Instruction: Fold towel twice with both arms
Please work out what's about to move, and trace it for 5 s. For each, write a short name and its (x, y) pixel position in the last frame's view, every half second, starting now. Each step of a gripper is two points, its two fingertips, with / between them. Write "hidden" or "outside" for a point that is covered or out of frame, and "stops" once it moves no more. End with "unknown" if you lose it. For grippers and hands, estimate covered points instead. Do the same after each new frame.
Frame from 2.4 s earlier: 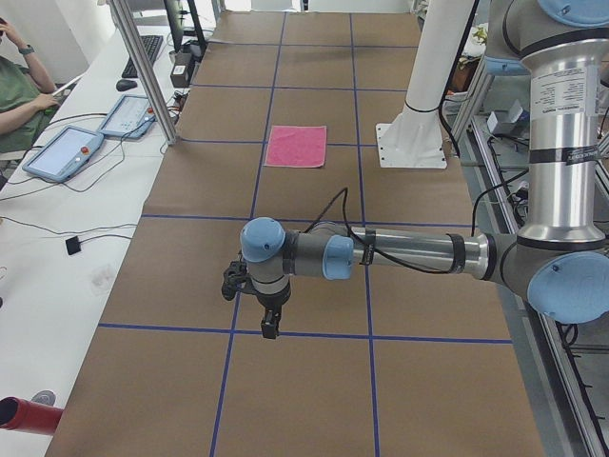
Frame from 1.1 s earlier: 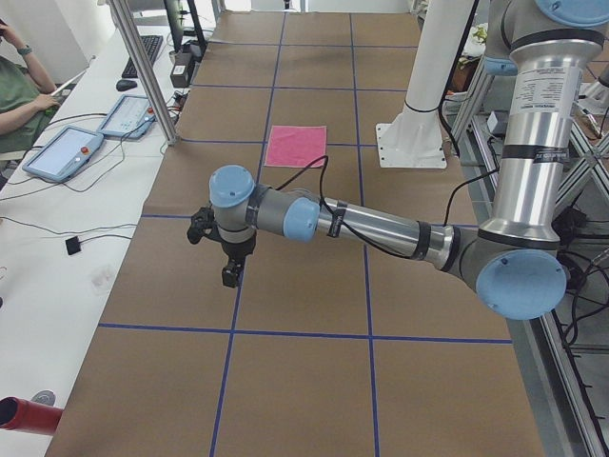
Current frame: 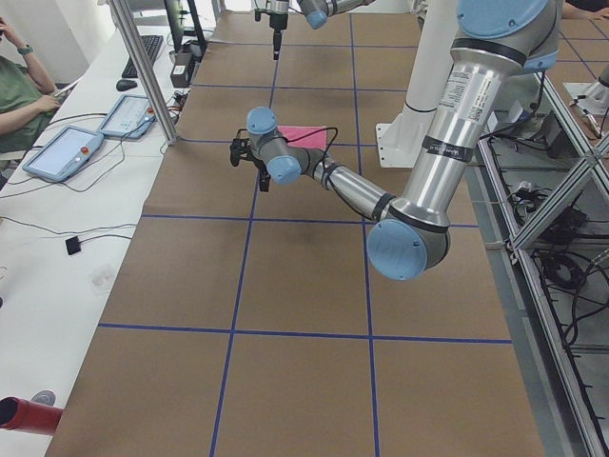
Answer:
robot's left gripper: (265, 190)/(268, 167) (298, 171)/(294, 150) (314, 166)/(310, 146) (318, 166)/(314, 148) (318, 168)/(315, 152) (319, 168)/(316, 154) (320, 167)/(318, 157) (320, 167)/(318, 160) stops
robot's right gripper: (277, 60)/(277, 54) (286, 77)/(289, 74) (296, 88)/(299, 84) (300, 91)/(302, 88) (301, 92)/(303, 89) (301, 92)/(303, 89) (301, 92)/(303, 89) (301, 92)/(303, 89) (301, 93)/(303, 89) (306, 102)/(309, 98) (312, 120)/(315, 115)

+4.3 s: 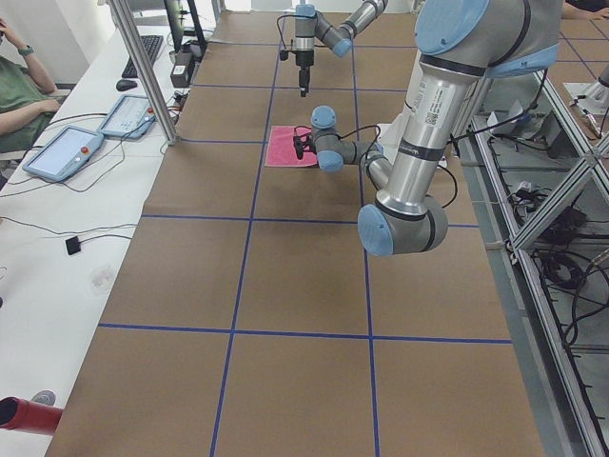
pink and grey towel: (296, 147) (296, 147) (296, 147) (296, 147) (296, 147) (296, 147) (294, 146) (291, 145) (288, 145) (285, 145) (282, 145)
robot's left gripper: (320, 163)/(320, 163) (320, 162)/(320, 162) (320, 162)/(320, 162) (320, 162)/(320, 162) (320, 162)/(320, 162) (320, 162)/(320, 161) (320, 161)/(320, 161) (317, 152)/(317, 152) (303, 148)/(303, 148) (291, 150)/(291, 150) (282, 155)/(282, 155)
robot's right gripper: (304, 98)/(307, 94) (311, 116)/(314, 111) (316, 125)/(319, 119) (320, 128)/(322, 122) (322, 129)/(323, 125) (322, 130)/(323, 126) (323, 128)/(323, 128) (319, 124)/(319, 124) (306, 119)/(306, 119) (293, 119)/(293, 119) (286, 120)/(286, 120)

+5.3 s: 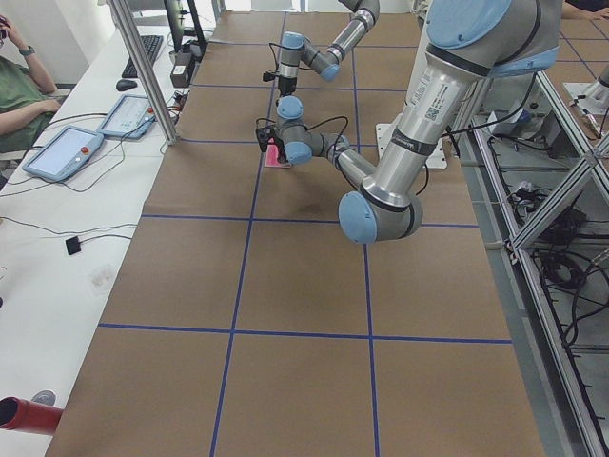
robot's left gripper: (281, 157)/(281, 157) (281, 158)/(281, 158) (280, 158)/(280, 158) (279, 158)/(279, 158) (277, 158)/(277, 158) (277, 161)/(272, 147) (281, 160)/(274, 142) (289, 161)/(282, 143) (286, 159)/(279, 141) (281, 158)/(274, 140) (276, 155)/(269, 138)
robot's right gripper: (283, 121)/(283, 121) (280, 120)/(280, 120) (280, 121)/(280, 121) (280, 121)/(280, 121) (279, 121)/(279, 121) (273, 119)/(280, 116) (268, 112)/(277, 109) (263, 101)/(272, 98) (262, 96)/(271, 93) stops

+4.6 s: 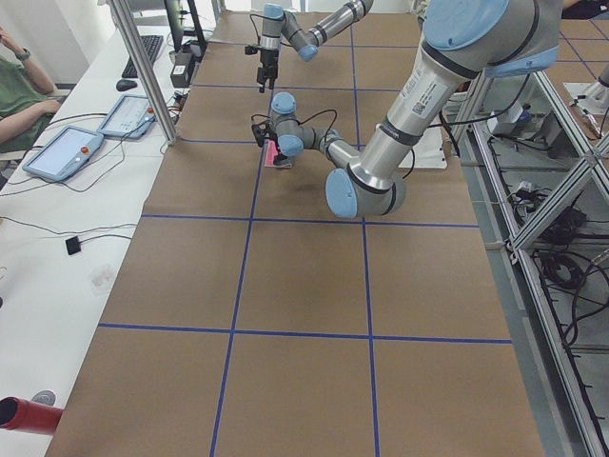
robot's left gripper: (279, 158)/(272, 140) (274, 154)/(267, 136) (270, 148)/(263, 130) (265, 142)/(258, 124) (250, 139)/(243, 120) (241, 146)/(234, 127) (240, 150)/(233, 131) stops
robot's right gripper: (263, 93)/(271, 90) (263, 93)/(272, 90) (264, 93)/(272, 89) (263, 90)/(271, 87) (266, 95)/(275, 92) (269, 113)/(282, 109) (273, 125)/(288, 120) (276, 127)/(291, 121) (277, 128)/(291, 122) (280, 129)/(291, 124) (282, 129)/(290, 126)

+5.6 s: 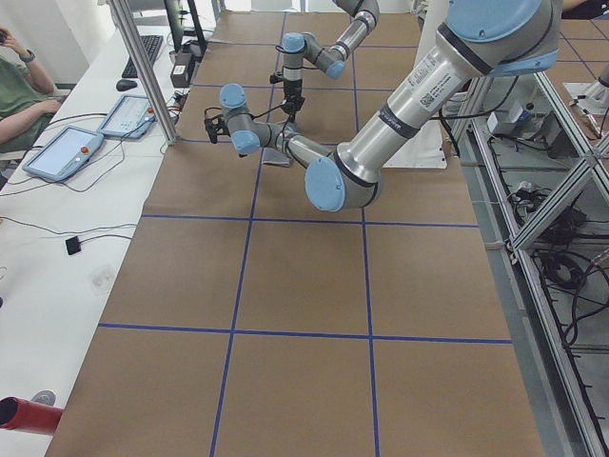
pink and grey towel: (281, 146) (289, 147) (302, 150) (315, 154) (318, 155) stops
robot's left gripper: (241, 155)/(235, 135) (242, 158)/(235, 138) (240, 160)/(234, 140) (239, 160)/(233, 140) (236, 166)/(229, 145) (257, 178)/(248, 157) (310, 165)/(298, 145) (351, 159)/(339, 141) (359, 165)/(348, 148) (356, 166)/(346, 150) (354, 165)/(345, 152)
robot's right gripper: (292, 123)/(292, 122) (313, 129)/(314, 128) (335, 141)/(335, 141) (332, 147)/(338, 143) (309, 128)/(321, 122) (285, 97)/(294, 92) (279, 90)/(286, 84) stops

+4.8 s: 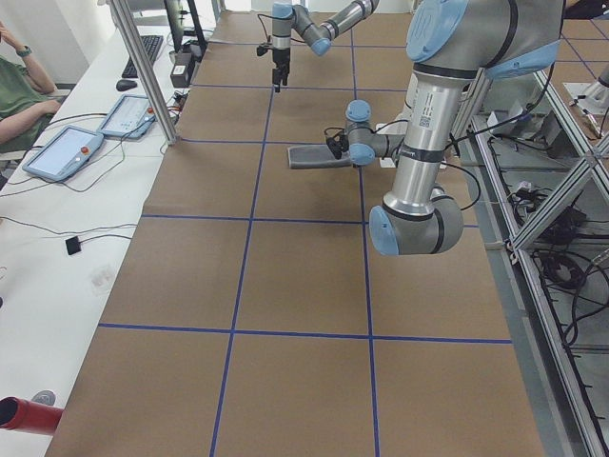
pink and grey towel: (320, 156) (320, 156) (318, 156) (313, 157) (306, 158) (300, 159) (293, 160) (287, 161) (281, 162) stops
robot's left gripper: (355, 165)/(345, 150) (353, 165)/(344, 152) (347, 158)/(346, 156) (342, 145)/(342, 145) (315, 143)/(315, 143) (295, 149)/(295, 149) (289, 143)/(288, 142) (279, 144)/(279, 144) (272, 149)/(271, 149) (271, 150)/(262, 141) (267, 153)/(253, 138)
robot's right gripper: (279, 93)/(285, 86) (279, 94)/(285, 87) (280, 95)/(286, 88) (280, 97)/(287, 90) (282, 100)/(288, 92) (283, 101)/(289, 93) (283, 103)/(289, 95) (284, 106)/(290, 97) stops

